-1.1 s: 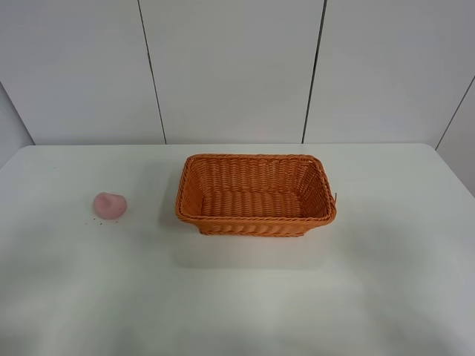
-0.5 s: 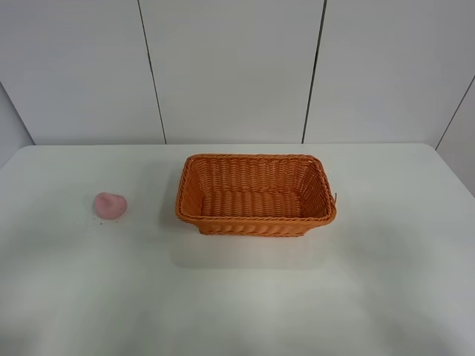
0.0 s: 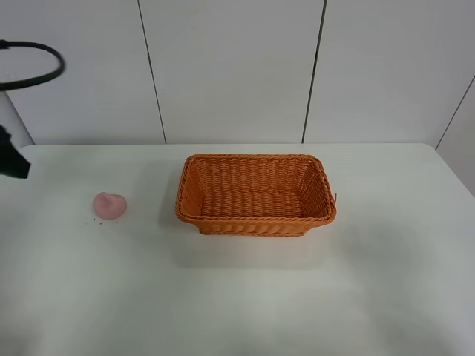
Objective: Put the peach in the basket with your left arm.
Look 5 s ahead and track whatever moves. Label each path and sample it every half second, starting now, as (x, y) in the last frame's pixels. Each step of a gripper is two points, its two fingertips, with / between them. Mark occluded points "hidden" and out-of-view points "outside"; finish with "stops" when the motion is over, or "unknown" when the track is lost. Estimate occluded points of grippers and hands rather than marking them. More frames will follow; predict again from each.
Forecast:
pink peach: (110, 205) (110, 205) (110, 205) (110, 206) (120, 194) (142, 166) (179, 155) (242, 194) (242, 207) stops
black robot gripper: (0, 181)/(27, 178) (59, 173)/(99, 170) (85, 192)/(120, 191) (92, 201)/(125, 202) (108, 196)/(131, 195) (139, 167)/(147, 163) (182, 157)/(178, 149) (241, 193)/(245, 189) (221, 184)/(257, 196) (189, 144)/(226, 151) (101, 132)/(138, 131)

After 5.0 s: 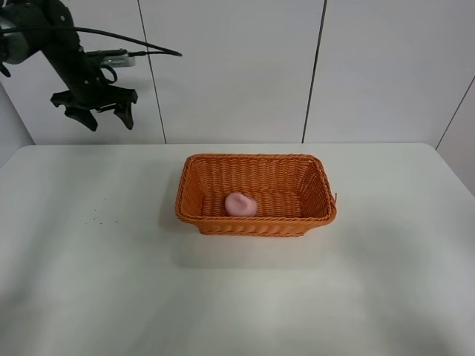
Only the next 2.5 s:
black robot gripper: (94, 131)/(131, 129) (75, 145)/(114, 142) (37, 149)/(75, 145) (0, 177)/(19, 172) outside outside

